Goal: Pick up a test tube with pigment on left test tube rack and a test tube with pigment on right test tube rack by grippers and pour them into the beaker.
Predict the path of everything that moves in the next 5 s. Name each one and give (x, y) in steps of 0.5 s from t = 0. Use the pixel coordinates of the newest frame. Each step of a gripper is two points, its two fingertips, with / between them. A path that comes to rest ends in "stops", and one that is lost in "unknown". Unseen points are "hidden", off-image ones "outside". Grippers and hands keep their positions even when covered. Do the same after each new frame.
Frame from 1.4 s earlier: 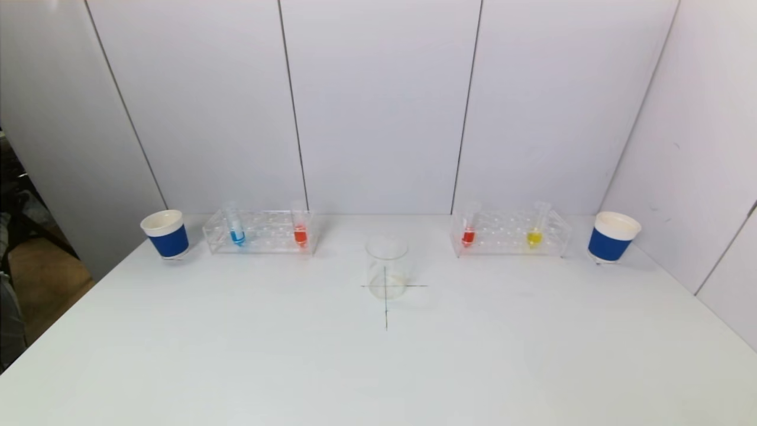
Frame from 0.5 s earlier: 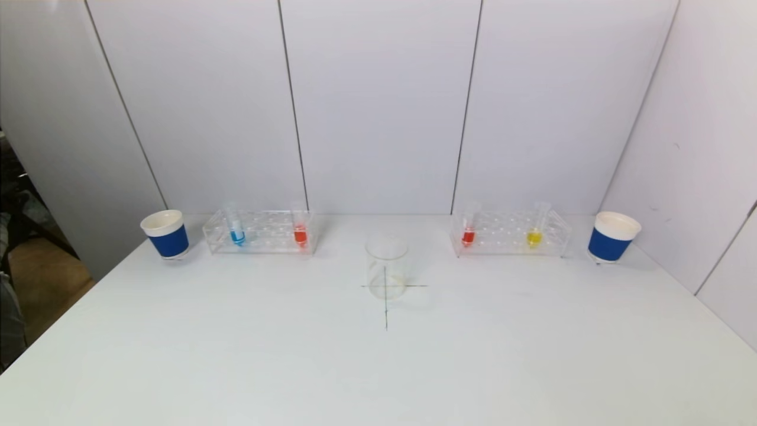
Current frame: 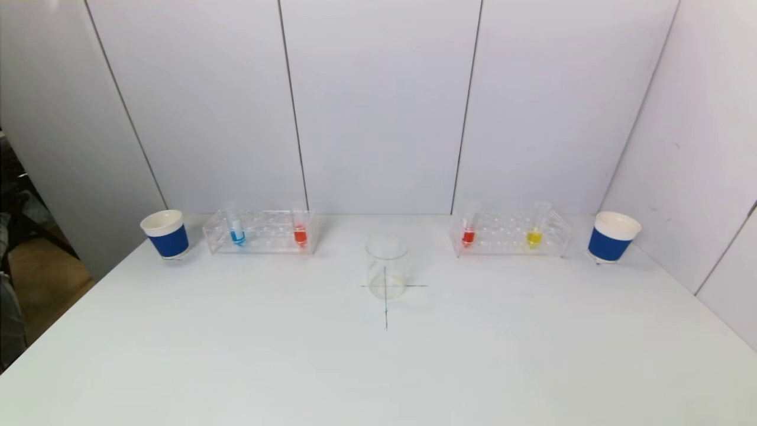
robot's left gripper: outside outside outside/(20, 277) (75, 205)/(153, 210) (170, 201)/(225, 208) (223, 207)/(270, 215) (244, 208)/(289, 214) (263, 205)/(307, 211) (270, 202)/(313, 207) stops

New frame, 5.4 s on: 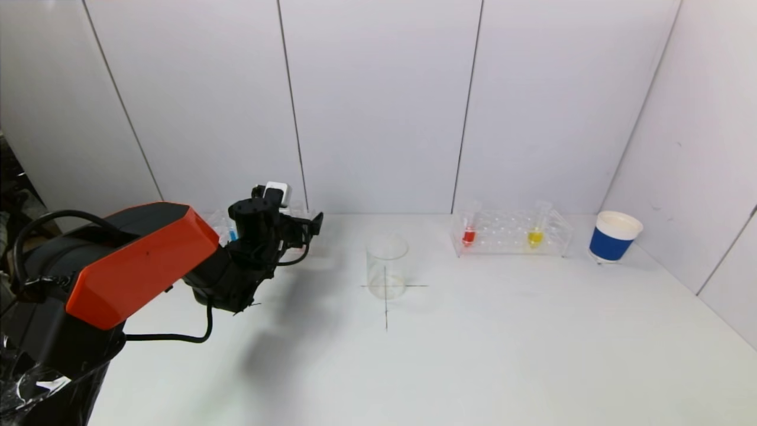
test tube of red pigment: (300, 227) (300, 227) (300, 227) (300, 227) (300, 227) (300, 227) (300, 227) (300, 227) (299, 224) (297, 215) (295, 196)
robot's left gripper: (277, 204)/(318, 208) (279, 205)/(321, 209) (279, 206)/(321, 210) (278, 205)/(319, 210) (277, 205)/(319, 210) (278, 204)/(319, 209) (292, 205)/(306, 207) (294, 205)/(304, 206) (293, 202)/(303, 203) (290, 194)/(301, 195) (285, 179)/(296, 180)

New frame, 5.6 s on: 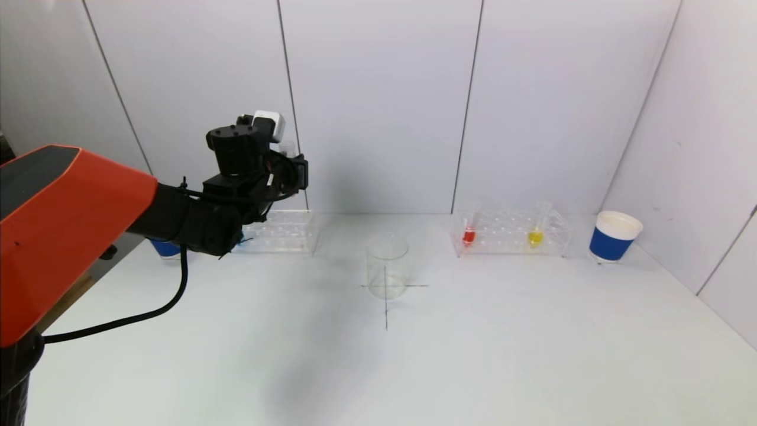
test tube of red pigment: (291, 172) (305, 153) (319, 143) (323, 150) (326, 158) (334, 171) (347, 191) (355, 201) (361, 207) (367, 213) (372, 213)
robot's left gripper: (285, 148)/(297, 149) (301, 129)/(314, 131) (320, 118)/(331, 120) (335, 120)/(344, 122) (337, 134)/(342, 140) (346, 151)/(350, 160) (359, 178)/(361, 188) (369, 187)/(370, 199) (386, 193)/(386, 206) (385, 205)/(384, 217) (385, 200)/(383, 212)

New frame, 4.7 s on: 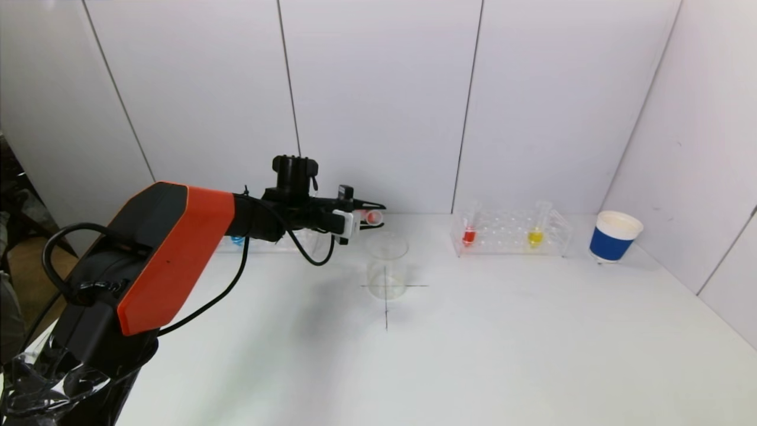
test tube of red pigment: (370, 215) (373, 212) (376, 208) (378, 205) (378, 204) (378, 201) (378, 196) (378, 197) (379, 194) (367, 170) (338, 136)
robot's left gripper: (385, 204)/(383, 216) (386, 197)/(385, 209) (391, 192)/(389, 203) (393, 190)/(390, 200) (393, 190)/(389, 201) (393, 190)/(389, 200) (393, 186)/(390, 196) (394, 186)/(390, 195) (395, 189)/(392, 199) (390, 151)/(390, 164) (346, 101)/(353, 112)

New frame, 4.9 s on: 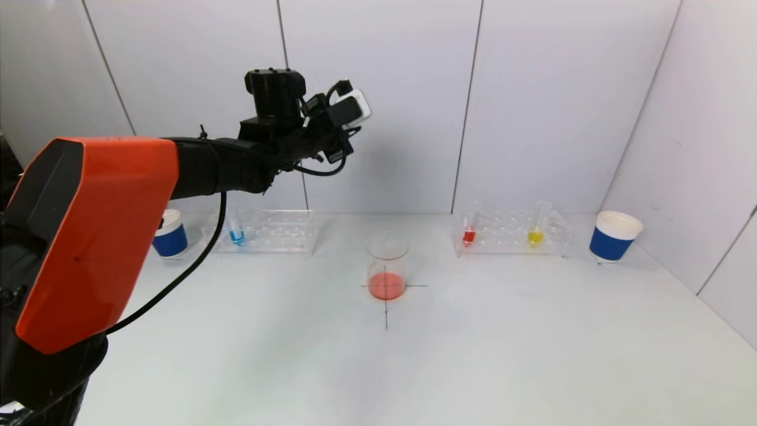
test tube of red pigment: (343, 137) (303, 124) (262, 112) (217, 117) (171, 125) (134, 135) (136, 156) (140, 171) (151, 191) (158, 205) (163, 215)
robot's left gripper: (352, 106)/(358, 118) (311, 75)/(324, 82) (265, 79)/(280, 83) (198, 85)/(214, 87) (143, 98)/(160, 99) (121, 109)/(137, 109) (122, 131)/(138, 131) (122, 146)/(137, 145) (133, 164)/(147, 163) (143, 180)/(156, 179) (148, 190)/(161, 189)

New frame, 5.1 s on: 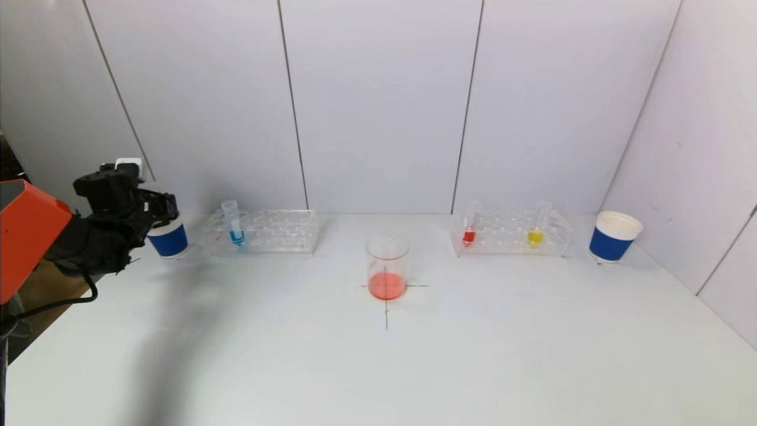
robot's left gripper: (149, 191)/(161, 190) (149, 194)/(161, 193) (138, 190)/(170, 188) (123, 183)/(173, 179) (108, 145)/(168, 145) (70, 175)/(148, 177) outside/(90, 265) outside/(42, 397) outside outside outside

